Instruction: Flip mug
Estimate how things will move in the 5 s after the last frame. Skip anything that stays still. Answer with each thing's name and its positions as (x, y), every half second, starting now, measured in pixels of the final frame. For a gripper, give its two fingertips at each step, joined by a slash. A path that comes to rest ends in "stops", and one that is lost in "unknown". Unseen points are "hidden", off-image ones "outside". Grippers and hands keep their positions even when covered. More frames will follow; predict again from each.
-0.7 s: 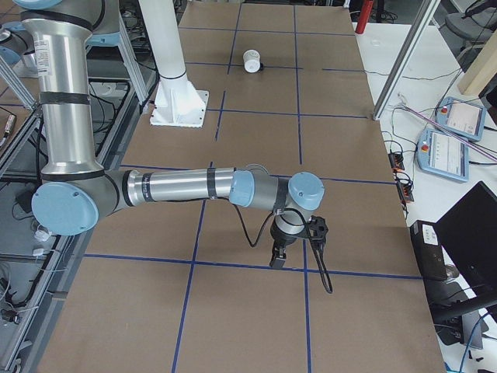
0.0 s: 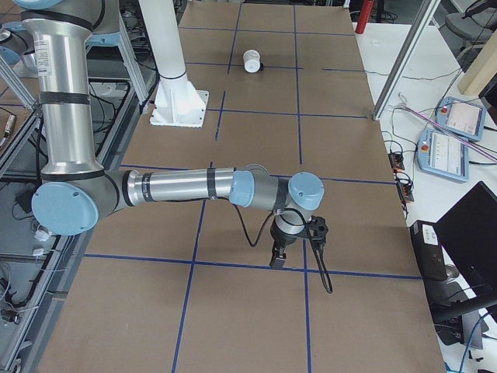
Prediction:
white mug: (252, 61) (252, 61) (252, 61) (252, 61) (252, 61) (252, 62) (252, 62) (252, 62) (254, 66) (255, 69) (258, 74)
left gripper: outside outside (278, 28)/(279, 26) (270, 35)/(272, 31) (261, 44)/(265, 39) (257, 48)/(260, 44) (255, 51)/(257, 47) (253, 53)/(253, 51) (255, 59)/(255, 56) (258, 64)/(257, 61) (261, 71)/(260, 68)

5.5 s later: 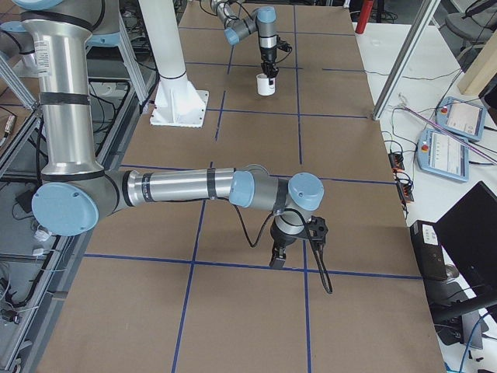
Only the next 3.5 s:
white mug: (266, 85) (264, 92) (262, 99) (261, 104) stops
left gripper: (271, 84)/(269, 81) (271, 92)/(267, 88) (271, 100)/(265, 95) (273, 98)/(267, 91) (279, 66)/(276, 61) (283, 45)/(283, 42) outside outside

